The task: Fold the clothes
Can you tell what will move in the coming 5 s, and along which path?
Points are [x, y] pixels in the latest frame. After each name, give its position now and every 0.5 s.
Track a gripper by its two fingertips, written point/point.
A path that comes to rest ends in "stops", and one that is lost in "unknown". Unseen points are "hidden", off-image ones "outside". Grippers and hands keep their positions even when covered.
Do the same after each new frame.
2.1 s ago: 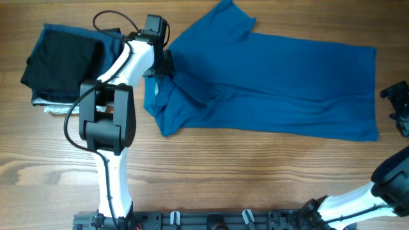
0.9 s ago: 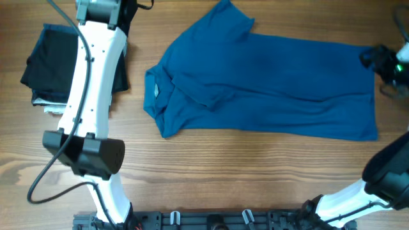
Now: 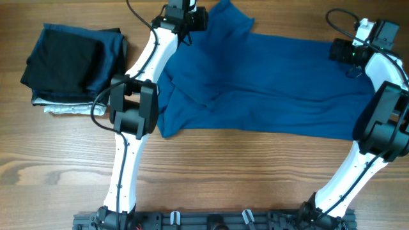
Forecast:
robot's left gripper: [198, 16]/[208, 16] [186, 28]/[198, 28] [168, 31]/[181, 31] [199, 18]/[209, 19] [188, 38]/[197, 39] [187, 40]/[203, 44] outside [200, 12]/[214, 16] [197, 4]/[211, 9] [197, 13]/[210, 18] [197, 13]/[211, 18]
robot's right gripper: [331, 49]/[358, 54] [336, 49]/[364, 54] [336, 51]/[363, 57] [335, 54]/[362, 59] [335, 57]/[363, 63] [341, 56]/[370, 63] [364, 26]/[396, 34] [354, 41]/[383, 47] [357, 37]/[387, 42] [353, 45]/[376, 51] [362, 50]/[363, 50]

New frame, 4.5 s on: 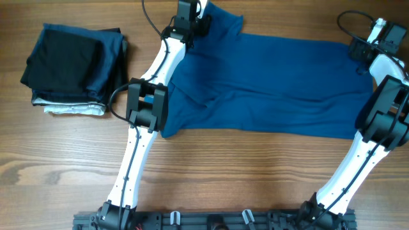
robot's left gripper: [197, 13]/[210, 18] [197, 13]/[211, 18] [204, 15]/[206, 16] [200, 5]/[202, 6] outside/[207, 2] [198, 19]/[202, 21] [198, 14]/[199, 15] [193, 8]/[199, 10] [191, 13]/[207, 19] [189, 17]/[203, 21] [184, 27]/[197, 28]
robot's right gripper: [353, 45]/[376, 51] [362, 50]/[363, 50] [362, 49]/[363, 49] [359, 53]/[359, 53] [356, 53]/[356, 53] [356, 52]/[356, 53] [352, 51]/[353, 51] [360, 51]/[361, 51] stops

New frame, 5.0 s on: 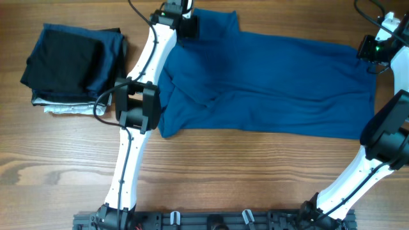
blue t-shirt: [257, 82] [257, 82] [257, 82] [257, 82] [257, 82] [257, 82] [257, 82] [257, 82] [257, 82] [257, 85] [257, 97]
robot's left gripper: [184, 27]/[197, 28] [186, 1]/outside [192, 22]/[204, 21] [179, 37]/[192, 37] [179, 38]/[196, 38] [186, 28]/[200, 26] [183, 26]/[197, 24] [180, 28]/[192, 26] [186, 26]/[186, 26] [190, 11]/[190, 11] [185, 58]/[185, 58]
robot's right gripper: [362, 49]/[362, 49] [362, 49]/[362, 49] [362, 49]/[362, 49] [361, 49]/[362, 50] [361, 50]/[362, 50] [361, 50]/[362, 50] [361, 50]/[362, 50] [361, 50]/[362, 50] [361, 50]/[362, 50] [361, 53]/[362, 53] [386, 72]/[387, 72]

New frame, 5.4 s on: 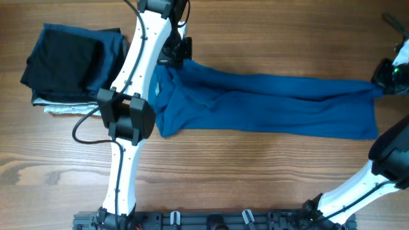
robot's left gripper: [180, 69]/[180, 69] [172, 86]/[172, 86] [164, 102]/[164, 102] [157, 100]/[158, 100] [156, 68]/[165, 67] [180, 77]/[180, 77] [181, 79]/[181, 79] [180, 70]/[181, 70] [180, 66]/[181, 66] [178, 61]/[180, 61] [157, 55]/[158, 54]
robot's right gripper: [373, 82]/[374, 82] [369, 96]/[370, 96] [364, 112]/[364, 112] [360, 116]/[361, 117] [361, 94]/[368, 100] [346, 118]/[346, 119] [348, 134]/[348, 135] [361, 112]/[361, 112] [356, 95]/[356, 95] [347, 75]/[347, 75] [256, 70]/[256, 70]

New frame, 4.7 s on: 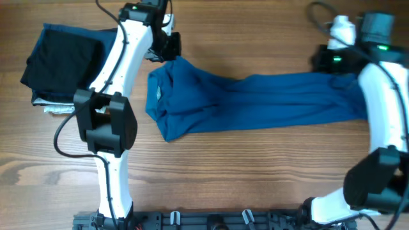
robot's left gripper: [172, 58]/[173, 57] [154, 54]/[155, 54] [153, 54]/[155, 54] [149, 55]/[155, 54] [141, 54]/[147, 53] stops
robot's right gripper: [305, 61]/[305, 61] [241, 90]/[242, 90] [247, 114]/[247, 114] [247, 89]/[247, 89] [215, 86]/[232, 72] [210, 103]/[220, 89] [208, 99]/[214, 91] [213, 113]/[214, 111] [210, 118]/[212, 116] [205, 107]/[207, 105] [211, 107]/[215, 105]

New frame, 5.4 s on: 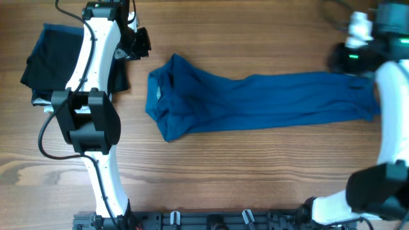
blue t-shirt: [253, 100] [253, 100] [253, 100] [253, 100] [253, 99] [252, 98] [252, 98] [251, 98] [249, 98] [252, 98] [270, 100]
robot's left gripper: [141, 57]/[148, 56] [141, 60]/[148, 58] [149, 61]/[153, 60] [185, 62]/[186, 62] [184, 72]/[184, 72] [171, 74]/[171, 74] [170, 73]/[170, 73] [167, 57]/[168, 57] [152, 41]/[169, 38] [146, 47]/[168, 42] [127, 54]/[152, 47]
robot's right gripper: [329, 63]/[344, 67] [358, 87]/[364, 90] [368, 72]/[376, 76] [365, 75]/[374, 79] [362, 76]/[374, 82] [355, 78]/[358, 80] [350, 91]/[353, 93] [348, 87]/[355, 91] [360, 90]/[378, 98] [356, 99]/[361, 101] [387, 105]/[387, 105]

